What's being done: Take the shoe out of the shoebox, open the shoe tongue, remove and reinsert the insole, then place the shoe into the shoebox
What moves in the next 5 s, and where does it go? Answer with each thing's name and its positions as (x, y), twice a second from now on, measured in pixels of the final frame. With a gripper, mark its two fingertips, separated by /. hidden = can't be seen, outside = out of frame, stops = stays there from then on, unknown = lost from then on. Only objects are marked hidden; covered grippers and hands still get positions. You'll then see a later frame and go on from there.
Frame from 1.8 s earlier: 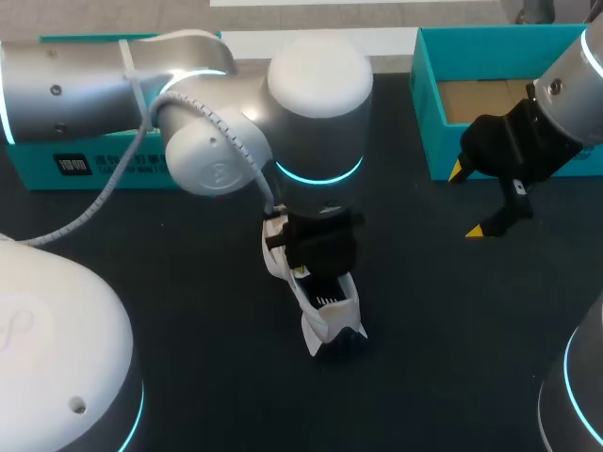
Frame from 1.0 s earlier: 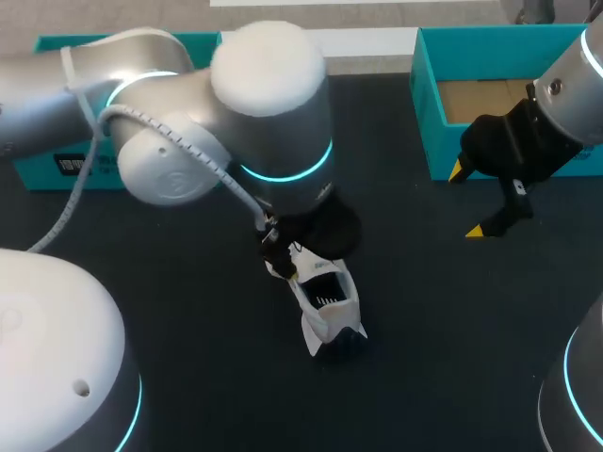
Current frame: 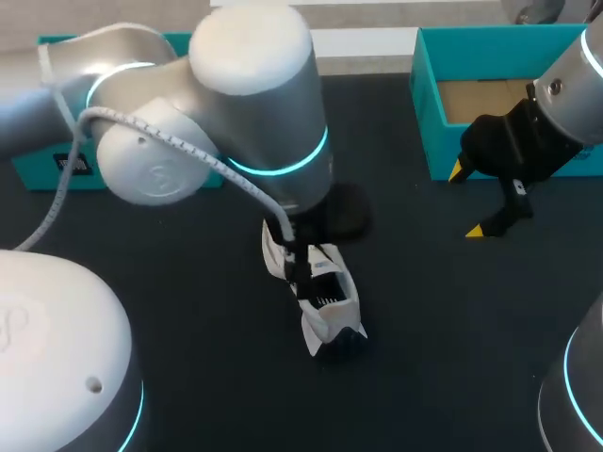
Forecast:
white and beige sneaker: (314, 282) (314, 282) (314, 282) (314, 282) (307, 279) (301, 275) (299, 253) (303, 219) (301, 197) (293, 181) (240, 132)
robot's left gripper: (311, 243)/(310, 295) (325, 294)/(335, 329) (328, 307)/(342, 342) (331, 318)/(345, 350) (332, 329)/(342, 348) (336, 334)/(340, 342) (337, 323)/(340, 330) (316, 291)/(316, 298) (306, 261)/(304, 268) (290, 253)/(287, 260) (213, 194)/(208, 199)

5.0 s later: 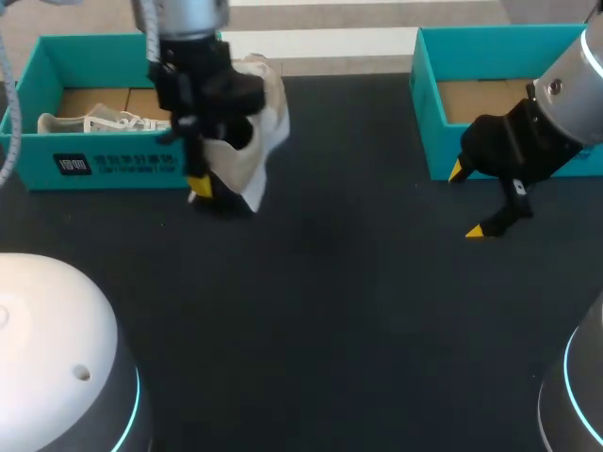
white and beige sneaker: (240, 132) (170, 92) (106, 72) (81, 57) (73, 51) (50, 25) (47, 12) (50, 4) (54, 5) (66, 9) (79, 23)
robot's left gripper: (213, 194)/(208, 199) (137, 144)/(131, 148) (66, 119)/(58, 122) (23, 100)/(14, 102) (23, 99)/(15, 102) (6, 73)/outside (9, 48)/(2, 51) (21, 40)/(15, 43) (10, 40)/(3, 42) outside outside

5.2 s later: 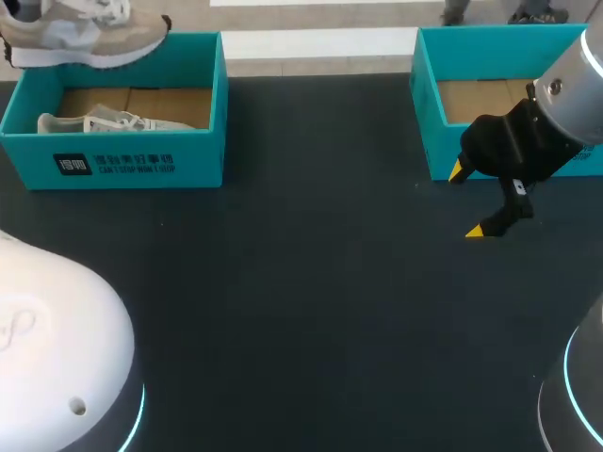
white and beige sneaker: (84, 29) (89, 35) (96, 42) (110, 54) (118, 71) (124, 83) (126, 88) stops
robot's left gripper: (4, 28)/outside (9, 31)/(1, 28) (10, 33)/(2, 30) (35, 52)/(28, 49) (48, 73)/(41, 70) (59, 89)/(52, 87) (71, 93)/(50, 87) (73, 72)/(53, 68) (82, 76)/(40, 68) (69, 91)/(28, 86) (58, 114)/(29, 112)

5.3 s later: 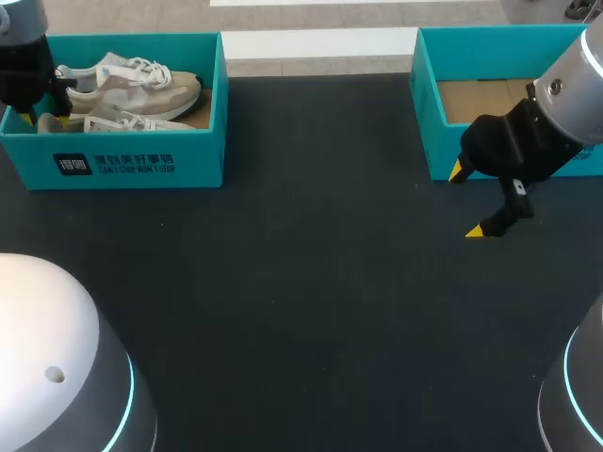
white sneaker with black N logo: (117, 139) (117, 139) (114, 129) (102, 95) (89, 69) (87, 59) (119, 81) (178, 125) (224, 160) (248, 183) (272, 205)
robot's left gripper: (64, 128)/(37, 127) (62, 144)/(40, 143) (44, 143)/(37, 141) (27, 95)/(21, 93) outside outside (23, 81)/(16, 80) (91, 134)/(84, 133) (134, 171)/(127, 169) (133, 170)/(127, 169) (170, 202)/(163, 200)

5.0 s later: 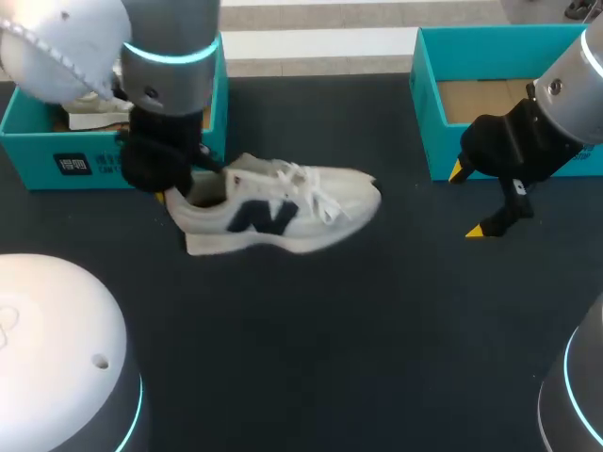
white sneaker with black N logo: (272, 205) (303, 240) (316, 263) (313, 283) stops
robot's left gripper: (170, 202)/(163, 200) (204, 234)/(198, 232) (224, 260)/(218, 257) (224, 277)/(219, 275) (230, 279)/(216, 274) (252, 264)/(201, 255) (214, 239)/(160, 250) (198, 226)/(153, 259) (176, 225)/(144, 268) (138, 247)/(115, 291) (121, 258)/(110, 303)

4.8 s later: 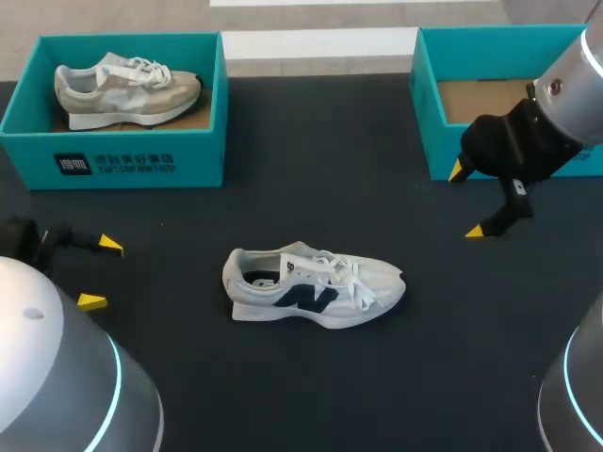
robot's left gripper: (122, 257)/(107, 301) (120, 258)/(111, 303) (120, 260)/(112, 306) (133, 270)/(126, 315) (139, 270)/(133, 313) (176, 268)/(174, 310) (205, 269)/(207, 310) (228, 267)/(230, 308) (246, 270)/(248, 310) stops

